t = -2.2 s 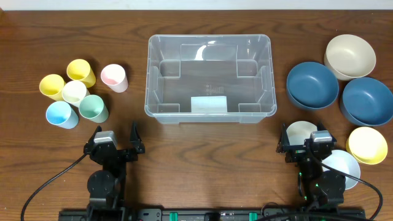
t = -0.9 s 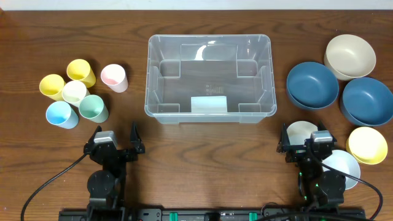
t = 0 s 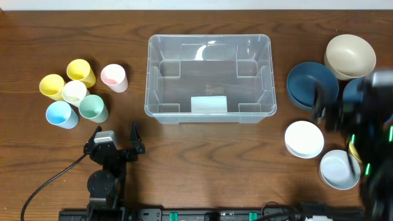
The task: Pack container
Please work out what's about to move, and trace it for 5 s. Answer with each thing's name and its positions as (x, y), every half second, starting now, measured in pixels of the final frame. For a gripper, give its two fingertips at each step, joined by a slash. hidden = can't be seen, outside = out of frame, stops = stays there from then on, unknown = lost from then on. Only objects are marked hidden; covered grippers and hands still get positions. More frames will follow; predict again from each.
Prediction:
large blue bowl: (313, 85) (313, 85) (313, 85) (314, 86) (317, 88) (321, 90) (312, 69) (304, 48) (264, 47) (237, 56) (233, 64)
robot's right gripper: (322, 79)/(367, 78) (294, 70)/(326, 72) (295, 59)/(322, 71) (288, 67)/(306, 76) (293, 72)/(300, 76) (296, 77)/(296, 77) (291, 72)/(291, 72) (303, 39)/(303, 39) (229, 55)/(229, 55) (211, 68)/(211, 68) (210, 73)/(210, 73)

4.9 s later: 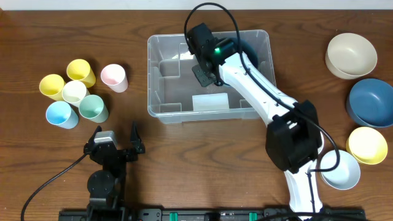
large cream bowl: (351, 56) (351, 56) (351, 56) (351, 56) (351, 56) (354, 55) (360, 52) (362, 51) (360, 52) stops
robot's right gripper: (210, 73)/(210, 73) (209, 74)/(213, 71) (210, 76)/(219, 70) (282, 25)/(301, 24) (323, 51)/(341, 54) (327, 57)/(341, 60) (322, 63)/(334, 66) (319, 61)/(334, 62) (335, 35)/(352, 34) (343, 48)/(358, 48) (341, 52)/(354, 53)

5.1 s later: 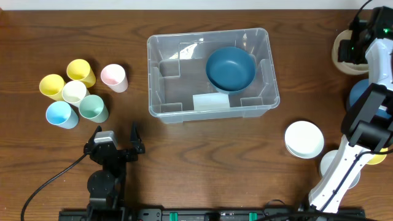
large cream bowl: (357, 52) (351, 55) (341, 57) (332, 59) (324, 61) (324, 61) (327, 65) (321, 46) (275, 39) (240, 54) (232, 68)
robot's right gripper: (339, 55)/(352, 56) (334, 58)/(347, 59) (308, 53)/(320, 53) (306, 42)/(318, 42) (298, 42)/(310, 45) (297, 51)/(305, 54) (303, 55)/(303, 55) (309, 36)/(309, 36) (238, 43)/(238, 43) (212, 63)/(212, 63) (207, 69)/(217, 65)

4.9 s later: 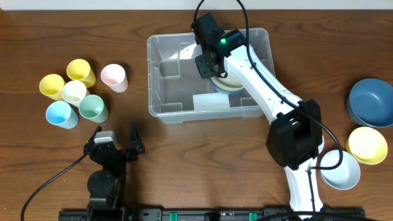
large blue bowl: (373, 103) (373, 103) (373, 103) (373, 103) (373, 103) (372, 104) (372, 105) (372, 109) (362, 108) (337, 89) (309, 59)
small grey bowl: (340, 169) (340, 169) (340, 169) (340, 169) (340, 169) (340, 169) (340, 169) (339, 170) (335, 175) (333, 178) (333, 178)
small yellow bowl: (367, 145) (367, 145) (367, 145) (367, 145) (367, 145) (367, 145) (367, 145) (367, 148) (367, 156) hidden hidden
robot's right gripper: (207, 69)/(216, 65) (210, 69)/(221, 65) (294, 54)/(312, 57) (353, 73)/(371, 83) (352, 96)/(367, 107) (344, 97)/(358, 105) (342, 98)/(355, 104) (343, 101)/(351, 105) (344, 100)/(344, 100) (305, 85)/(305, 85) (308, 42)/(308, 42)

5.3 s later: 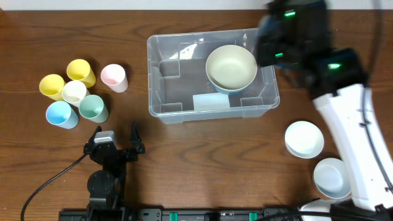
large blue bowl: (290, 38) (264, 50) (237, 62) (232, 66) stops
robot's right gripper: (258, 42)/(258, 42) (216, 65)/(216, 65) (211, 68)/(213, 67) (206, 70)/(218, 65) (216, 74)/(226, 70) (289, 79)/(305, 80) (321, 107)/(336, 114) (321, 137)/(331, 145) (317, 137)/(326, 145) (315, 140)/(322, 147) (312, 145)/(319, 151)

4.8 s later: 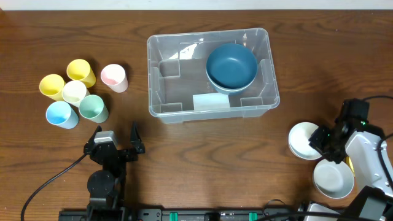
small white bowl: (308, 141) (308, 141) (310, 140) (312, 139) (312, 139) (312, 139) (312, 139) (313, 136) (313, 133) (324, 101) (334, 70)
robot's right gripper: (312, 144)/(319, 150) (312, 137)/(319, 142) (313, 122)/(321, 129) (315, 118)/(323, 125) (320, 123)/(331, 132) (321, 140)/(332, 149) (326, 138)/(336, 148) (322, 145)/(329, 152) (325, 145)/(326, 146) (322, 147)/(322, 147) (348, 100)/(348, 100)

